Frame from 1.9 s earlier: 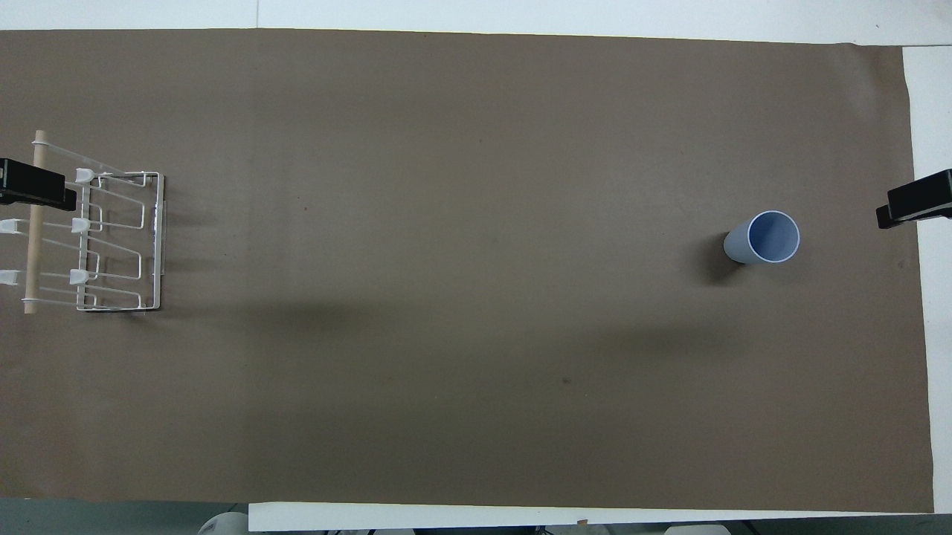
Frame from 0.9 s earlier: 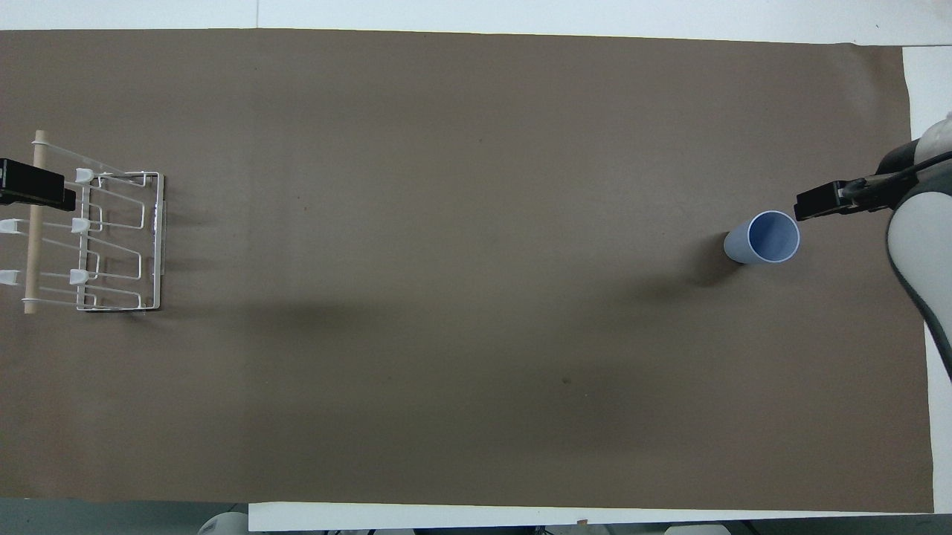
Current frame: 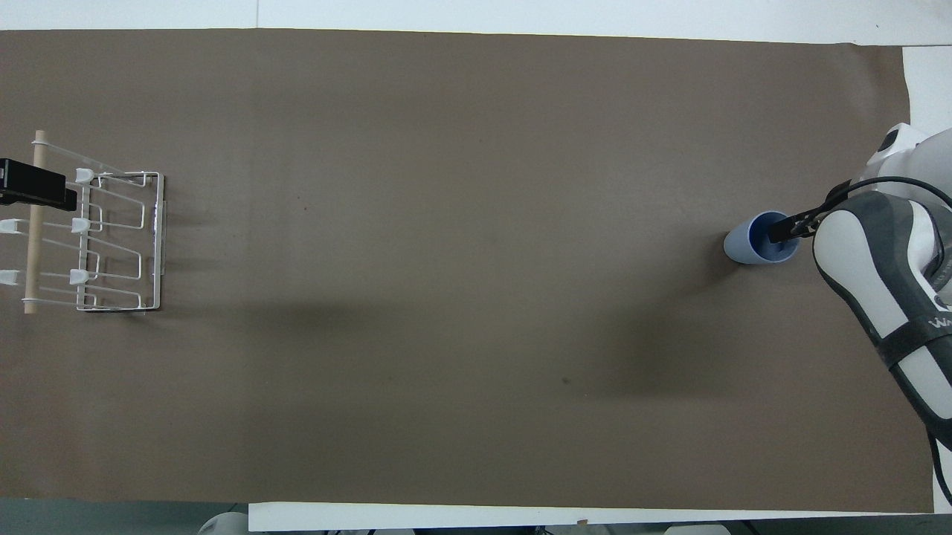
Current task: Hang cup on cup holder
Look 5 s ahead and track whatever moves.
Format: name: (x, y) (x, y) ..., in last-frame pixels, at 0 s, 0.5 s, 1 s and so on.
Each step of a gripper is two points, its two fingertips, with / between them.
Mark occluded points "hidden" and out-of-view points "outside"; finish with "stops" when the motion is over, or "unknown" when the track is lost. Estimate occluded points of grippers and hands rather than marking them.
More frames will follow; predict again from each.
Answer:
light blue plastic cup: (763, 238) (763, 237) (750, 227) (655, 216) (522, 199) (459, 197) (448, 205) (437, 210) (431, 214) stops
robot's left gripper: (64, 200)/outside (62, 200)/outside (63, 200)/outside (63, 208)/outside (150, 182)/(91, 235) (277, 135)/(269, 214) (374, 150)/(375, 225) (409, 184)/(406, 258) (420, 184)/(419, 258) (430, 184)/(432, 246) (430, 187)/(432, 249)
robot's right gripper: (820, 225)/(771, 237) (792, 233)/(770, 238) (780, 233)/(778, 233) (667, 220)/(665, 220) (536, 213)/(534, 212) (469, 223)/(468, 222) (461, 226)/(460, 225) (452, 229)/(451, 227) (447, 232)/(446, 231) (446, 233)/(445, 232) (454, 234)/(443, 223)

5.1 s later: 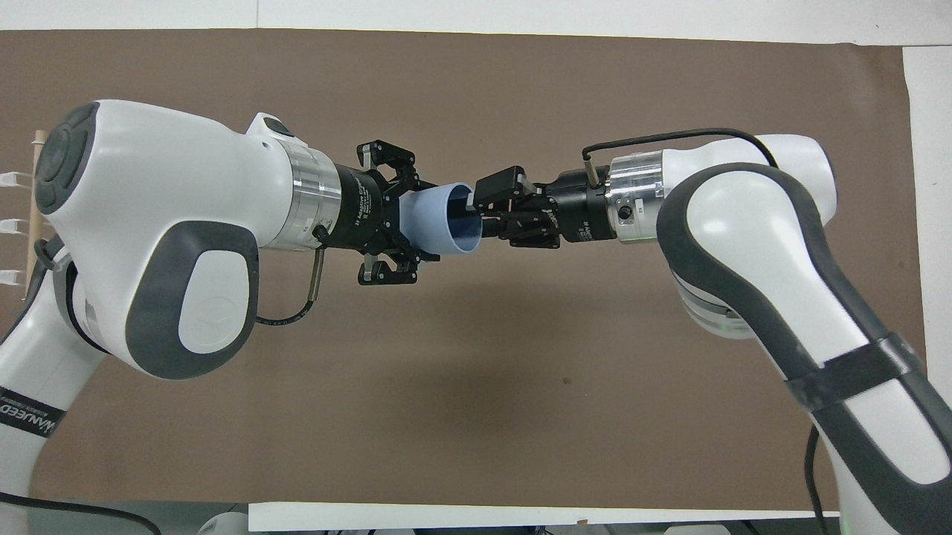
light blue plastic cup: (431, 218) (342, 231) (244, 226) hidden (23, 144) (36, 146) (42, 146) (49, 147) hidden hidden (116, 184)
robot's left gripper: (428, 190)/(429, 251) (344, 201)/(341, 258) (174, 194)/(164, 249) (41, 144)/(24, 201) (42, 126)/(15, 176) (47, 128)/(22, 176) (57, 129)/(33, 176) (66, 131)/(42, 176) (81, 137)/(52, 191) (69, 115)/(38, 172) (71, 114)/(27, 170)
robot's right gripper: (471, 228)/(454, 210) (662, 199)/(617, 180) (832, 184)/(761, 182) outside/(870, 209) outside/(887, 217) outside/(887, 222) outside/(884, 224) stops

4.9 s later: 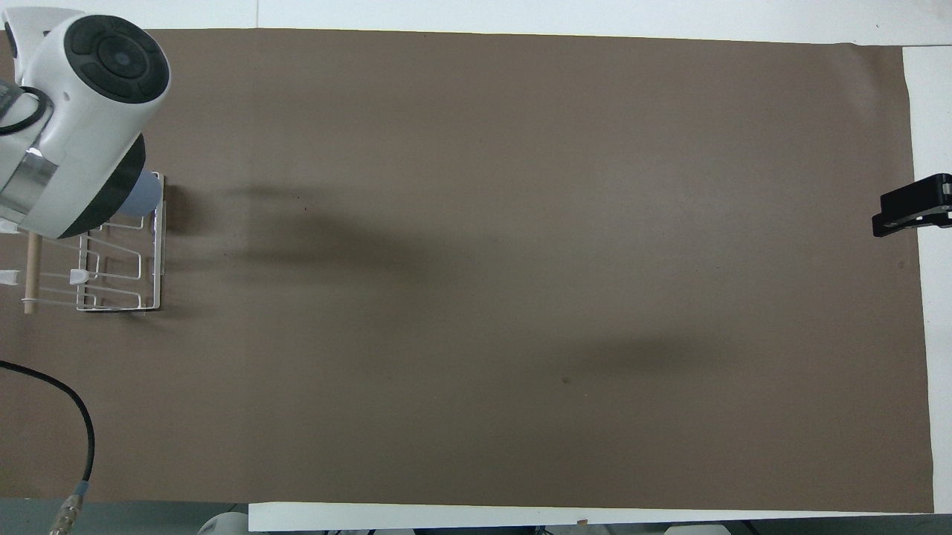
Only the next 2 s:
robot's left gripper: (63, 108)/(21, 165) (117, 145)/(57, 195) (90, 184)/(6, 202) (61, 195)/outside (62, 196)/outside

